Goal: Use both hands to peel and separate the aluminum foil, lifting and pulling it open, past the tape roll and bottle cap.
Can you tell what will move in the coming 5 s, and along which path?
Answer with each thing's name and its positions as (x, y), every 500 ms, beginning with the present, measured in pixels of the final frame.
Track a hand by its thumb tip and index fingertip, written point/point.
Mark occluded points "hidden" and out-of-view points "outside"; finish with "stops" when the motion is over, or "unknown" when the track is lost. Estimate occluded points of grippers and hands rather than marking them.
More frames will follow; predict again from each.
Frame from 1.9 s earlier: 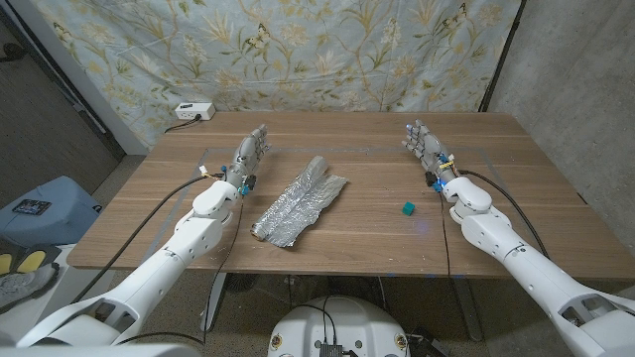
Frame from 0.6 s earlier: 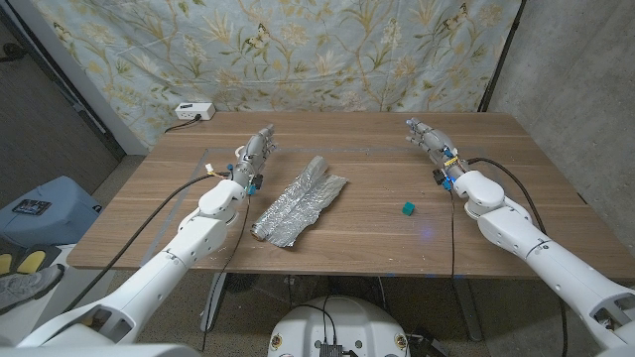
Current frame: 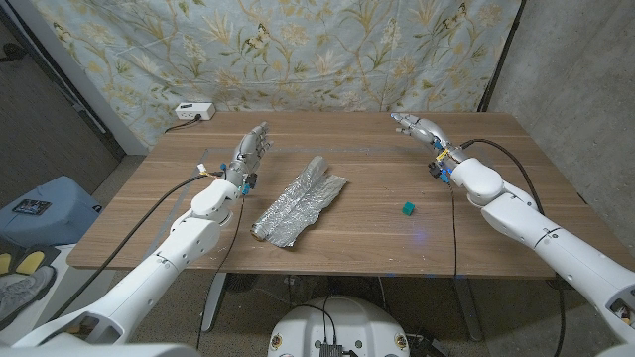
left hand: (257, 130)/(265, 123) (256, 128)/(264, 121) (252, 126)/(261, 118) (243, 130)/(251, 123) (234, 133)/(242, 126) (229, 135)/(237, 127) (227, 136)/(235, 128) (226, 135)/(234, 127) (223, 132)/(231, 124) stops
right hand: (397, 119)/(392, 115) (383, 117)/(381, 112) (369, 124)/(367, 112) (354, 135)/(350, 119) (340, 147)/(335, 127) (329, 159)/(321, 137) (321, 168)/(307, 146) (314, 173)/(293, 154) (306, 179)/(283, 162) (298, 190)/(276, 175) (293, 201)/(272, 187)

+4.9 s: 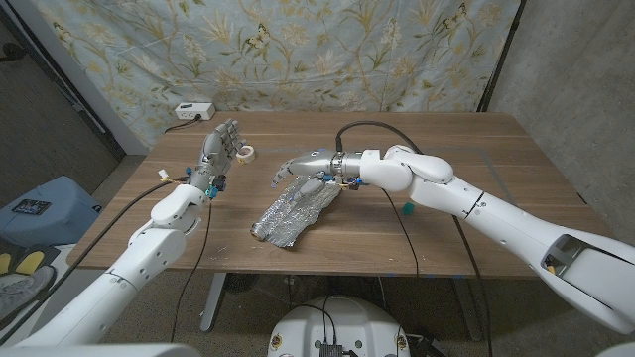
right hand: (294, 199)/(273, 185) (292, 204)/(269, 192) (292, 200)/(271, 189) (294, 196)/(272, 185) (295, 197)/(273, 186) (296, 200)/(275, 188) (297, 205)/(276, 192) (297, 208)/(277, 195) stops

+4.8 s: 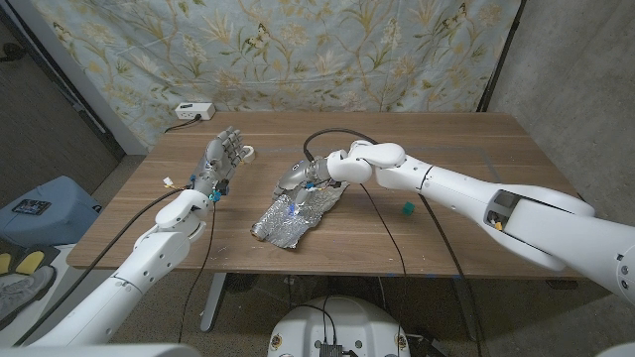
aluminum foil roll: (298, 203) (297, 203) (296, 202) (298, 203) (301, 204) (304, 204) (306, 204) (308, 203) (310, 202) (313, 200) (315, 195)
left hand: (222, 135)/(231, 127) (222, 136)/(231, 127) (221, 137)/(230, 128) (223, 137)/(232, 128) (225, 138)/(234, 129) (227, 138)/(237, 129) (229, 137)/(239, 128) (232, 136)/(242, 127) (235, 135)/(245, 127) (239, 135)/(249, 127) (244, 133)/(254, 125)
right hand: (294, 211)/(275, 199) (293, 211)/(276, 200) (293, 211)/(277, 200) (296, 211)/(279, 200) (299, 211)/(282, 200) (302, 210)/(284, 200) (304, 208)/(286, 198) (307, 206)/(288, 195) (309, 204)/(290, 191) (312, 202)/(293, 187) (315, 197)/(297, 180)

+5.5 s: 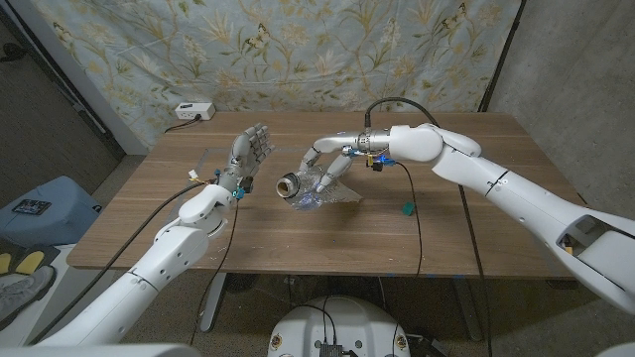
aluminum foil roll: (316, 187) (316, 178) (319, 162) (325, 151) (334, 144) (343, 142) (352, 140) (359, 139) (365, 139) (372, 140) (375, 139)
left hand: (249, 131)/(260, 124) (253, 130)/(264, 122) (255, 128)/(266, 121) (259, 127)/(270, 121) (264, 126)/(275, 121) (268, 128)/(279, 123) (273, 130)/(283, 125) (277, 131)/(287, 126) (280, 131)/(290, 126) (283, 132)/(294, 126) (288, 132)/(299, 127)
right hand: (317, 190)/(302, 171) (319, 184)/(304, 162) (326, 162)/(310, 144) (332, 147)/(319, 133) (342, 136)/(329, 123) (350, 132)/(339, 121) (357, 128)/(348, 120) (363, 125)/(356, 122) (368, 124)/(364, 127) (372, 123)/(371, 133) (374, 122)/(373, 133)

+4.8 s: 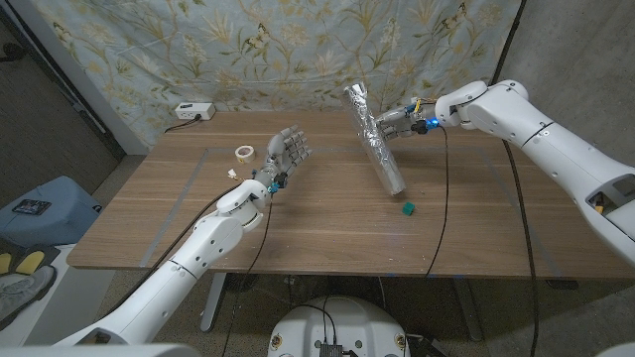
aluminum foil roll: (374, 139) (377, 139) (379, 139) (378, 141) (376, 142) (375, 143) (376, 144) (375, 145) (377, 147) stops
left hand: (286, 132)/(298, 126) (292, 133)/(302, 129) (302, 133)/(310, 130) (316, 135)/(317, 139) (331, 138)/(324, 148) (345, 140)/(333, 155) (350, 136)/(343, 152) (354, 132)/(348, 150) (357, 133)/(351, 150) (361, 135)/(355, 150) (364, 138)/(359, 149)
right hand: (374, 122)/(373, 133) (373, 123)/(374, 134) (370, 124)/(373, 134) (366, 126)/(371, 134) (362, 127)/(370, 135) (359, 129)/(368, 135) (358, 130)/(367, 136) (358, 132)/(367, 137) (360, 134)/(369, 139) (363, 135)/(371, 141) (365, 136)/(373, 142)

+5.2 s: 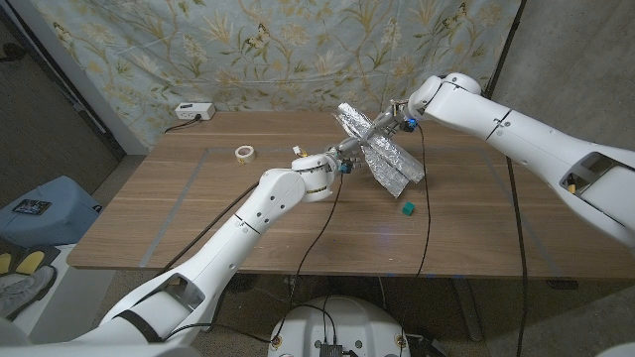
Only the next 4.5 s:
aluminum foil roll: (381, 150) (381, 151) (379, 151) (377, 150) (379, 150) (381, 150) (383, 150) (387, 152) (391, 156) (391, 159)
left hand: (363, 140)/(360, 149) (362, 144)/(362, 149) (361, 148)/(362, 150) (358, 147)/(359, 149) (355, 146)/(357, 148) (353, 145)/(356, 148) (352, 145)/(355, 148) (350, 144)/(355, 147) stops
right hand: (365, 136)/(373, 142) (365, 136)/(374, 142) (366, 136)/(374, 142) (366, 136)/(374, 142) (367, 136)/(375, 142) (367, 137)/(377, 142) (370, 138)/(380, 142) (375, 139)/(385, 143) (379, 143)/(389, 147) (379, 145)/(390, 149)

